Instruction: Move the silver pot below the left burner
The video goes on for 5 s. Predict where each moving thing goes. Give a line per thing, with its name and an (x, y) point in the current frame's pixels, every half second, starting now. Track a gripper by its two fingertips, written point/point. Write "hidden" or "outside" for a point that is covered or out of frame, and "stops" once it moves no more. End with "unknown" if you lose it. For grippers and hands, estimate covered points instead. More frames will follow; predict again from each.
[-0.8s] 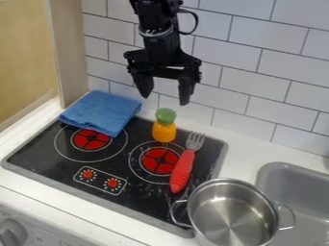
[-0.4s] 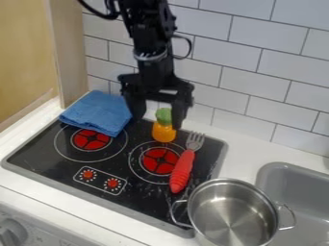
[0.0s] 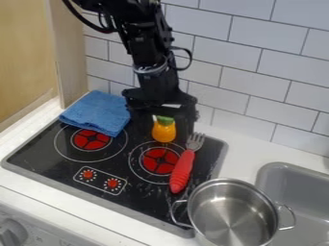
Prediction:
silver pot: (233, 216) (233, 216) (233, 216) (233, 216) (236, 218) (245, 216) (238, 194) (185, 150) (124, 112) (87, 117) (61, 132)
black robot gripper: (142, 136)/(182, 144) (139, 148)/(179, 161) (153, 168)/(188, 187) (175, 191)/(210, 211) (188, 199)/(215, 212) (204, 205)/(214, 209) (200, 192)/(206, 194) (150, 154)/(157, 156) (91, 118)/(98, 118) (57, 125)/(63, 124) (31, 140)/(38, 139)

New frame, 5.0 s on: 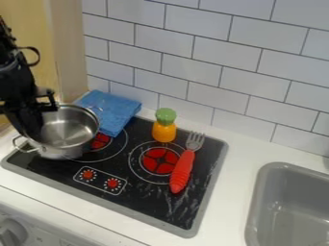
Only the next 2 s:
silver pot: (61, 132) (58, 139) (57, 143) stops
black robot gripper: (31, 140)/(38, 139) (21, 147)/(33, 146) (13, 146)/(33, 145) (5, 133)/(39, 132) (1, 125)/(42, 123)

